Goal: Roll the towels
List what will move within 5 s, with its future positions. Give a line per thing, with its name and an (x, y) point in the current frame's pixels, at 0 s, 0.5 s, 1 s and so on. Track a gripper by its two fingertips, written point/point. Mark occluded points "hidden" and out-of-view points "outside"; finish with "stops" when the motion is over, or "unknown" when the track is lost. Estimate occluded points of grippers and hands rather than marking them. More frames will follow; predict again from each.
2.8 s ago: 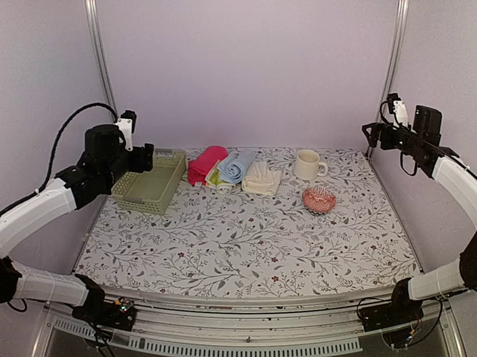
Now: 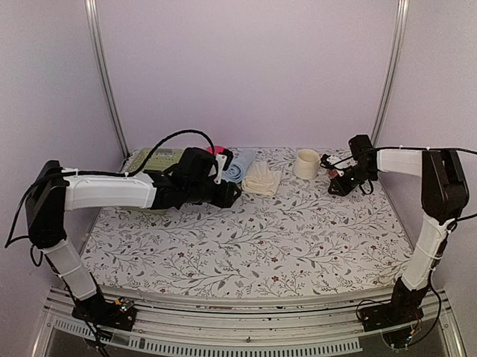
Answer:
pink towel: (206, 164) (206, 164) (206, 164) (202, 150) (206, 150) (243, 229) (237, 242) (236, 242) (235, 241) (233, 240) (232, 238)
robot's left gripper: (226, 189)/(239, 193) (201, 155)/(213, 156) (196, 167)/(207, 167) (200, 164)/(200, 164) (207, 74)/(207, 74) (270, 194)/(273, 196) (230, 200)/(240, 205) (199, 215)/(210, 217) (197, 218)/(208, 220) stops
robot's right gripper: (329, 191)/(333, 188) (329, 207)/(333, 202) (325, 210)/(330, 206) (325, 211)/(329, 206) (325, 210)/(329, 205) (334, 185)/(338, 180) (307, 243)/(306, 234) (288, 298)/(283, 288) (280, 301)/(275, 291) (273, 300)/(269, 290) (288, 271)/(288, 270)

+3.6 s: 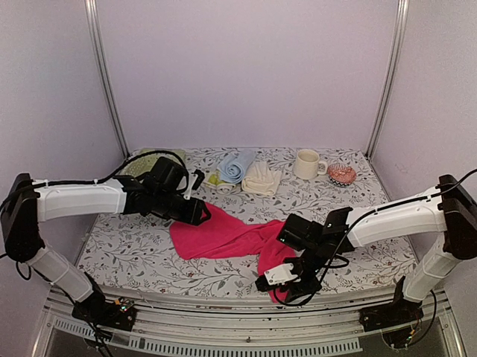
pink towel: (236, 242) (235, 241) (233, 239) (236, 236) (256, 232) (265, 232) (267, 232) (262, 202) (269, 224) (273, 239) (276, 241)
robot's left gripper: (199, 215)/(210, 217) (197, 218)/(208, 220) (197, 219)/(208, 221) (198, 219)/(208, 221) (196, 232)/(205, 235) (204, 258)/(212, 265) (201, 258)/(201, 258) (189, 192)/(189, 192) (188, 220)/(188, 220) (205, 212)/(215, 218) (196, 221)/(208, 228)
robot's right gripper: (286, 301)/(281, 291) (277, 301)/(273, 290) (272, 298)/(270, 290) (300, 255)/(300, 254) (342, 210)/(342, 209) (338, 211)/(339, 210) (338, 210)/(338, 210) (377, 153)/(377, 153) (386, 173)/(386, 173) (379, 217)/(379, 217) (378, 244)/(381, 235)

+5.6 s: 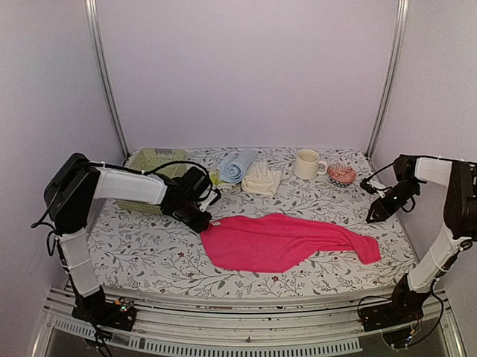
pink towel: (277, 242) (276, 239) (271, 187) (267, 221) (265, 231) (265, 231) (265, 231) (265, 231) (275, 191) (271, 147) (283, 209)
robot's left gripper: (201, 224)/(206, 227) (203, 212)/(203, 212) (186, 152)/(186, 152) (180, 189)/(180, 189) (187, 210)/(187, 210) (194, 211)/(194, 211) (194, 212)/(194, 212) (192, 213)/(192, 213) (179, 166)/(179, 166) (157, 113)/(157, 113) (160, 169)/(160, 169)
robot's right gripper: (368, 220)/(373, 216) (364, 240)/(368, 238) (374, 187)/(375, 186) (377, 239)/(380, 234) (357, 198)/(360, 195) (331, 207)/(336, 204) (319, 209)/(323, 207) (319, 209)/(320, 209) (368, 138)/(369, 138) (402, 113)/(403, 112) (413, 156)/(413, 156)

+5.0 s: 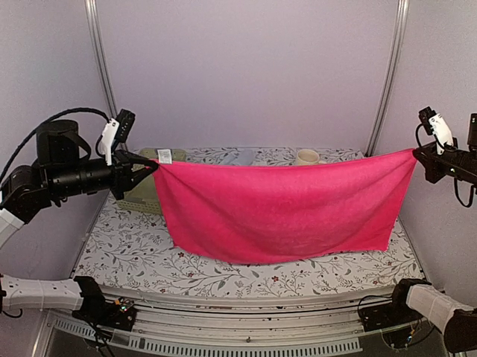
pink towel: (283, 208) (283, 238) (285, 234) (285, 234) (284, 235) (282, 238) (280, 242) (278, 245) stops
robot's left gripper: (159, 165)/(159, 165) (197, 197)/(201, 199) (188, 191)/(198, 193) (194, 240)/(201, 243) (193, 256)/(198, 258) (191, 268)/(195, 270) (186, 281)/(190, 283) (178, 266)/(189, 270) (174, 217)/(191, 219) (186, 210)/(202, 211) (186, 213)/(200, 213)
robot's right gripper: (415, 152)/(415, 152) (371, 194)/(373, 193) (370, 192)/(378, 188) (378, 237)/(384, 231) (377, 252)/(380, 248) (377, 260)/(380, 256) (383, 269)/(384, 265) (390, 249)/(392, 244) (366, 201)/(371, 199) (352, 198)/(358, 197) (350, 199)/(354, 199)

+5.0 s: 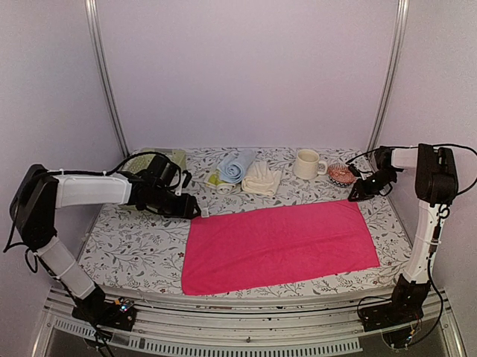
pink towel: (277, 246) (277, 246) (277, 246) (277, 246) (275, 242) (272, 235) (272, 236) (273, 237) (272, 243) (271, 251) (271, 252)
robot's left gripper: (186, 213)/(200, 213) (187, 218)/(198, 218) (189, 217)/(198, 218) (197, 215)/(198, 215) (189, 194)/(189, 194) (185, 193)/(185, 193) (181, 199)/(181, 199) (184, 196)/(184, 196) (183, 206)/(183, 206) (179, 227)/(179, 227) (182, 243)/(182, 243)
robot's right gripper: (350, 199)/(354, 198) (351, 198)/(352, 198) (350, 198)/(351, 198) (350, 198)/(351, 198) (351, 189)/(351, 189) (351, 183)/(352, 183) (357, 190)/(358, 190) (365, 184)/(366, 184) (366, 205)/(366, 205) (370, 222)/(370, 222) (371, 234)/(371, 234)

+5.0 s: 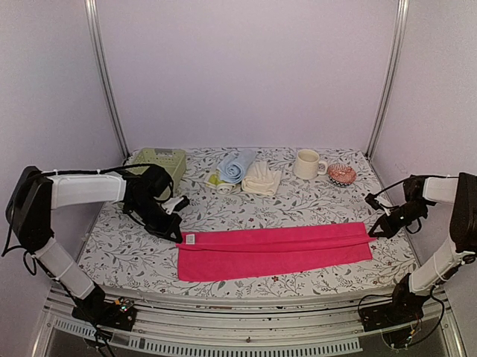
pink towel: (271, 252) (272, 253) (273, 254) (273, 257) (273, 257) (273, 257) (274, 257) (274, 257) (274, 257) (273, 250) (277, 242)
robot's left gripper: (181, 242)/(181, 242) (179, 247)/(179, 247) (179, 255)/(179, 255) (179, 263)/(179, 263) (176, 256)/(176, 256) (176, 258)/(178, 259) (173, 254)/(181, 259) (169, 236)/(180, 238) (180, 243)/(181, 243) (180, 227)/(180, 227) (180, 220)/(188, 221)
robot's right gripper: (371, 233)/(371, 233) (371, 241)/(371, 241) (371, 250)/(371, 250) (370, 260)/(370, 259) (373, 250)/(373, 249) (374, 254)/(374, 253) (376, 252)/(378, 245) (366, 230)/(369, 227) (358, 236)/(361, 235) (359, 234)/(361, 233) (361, 212)/(364, 211)

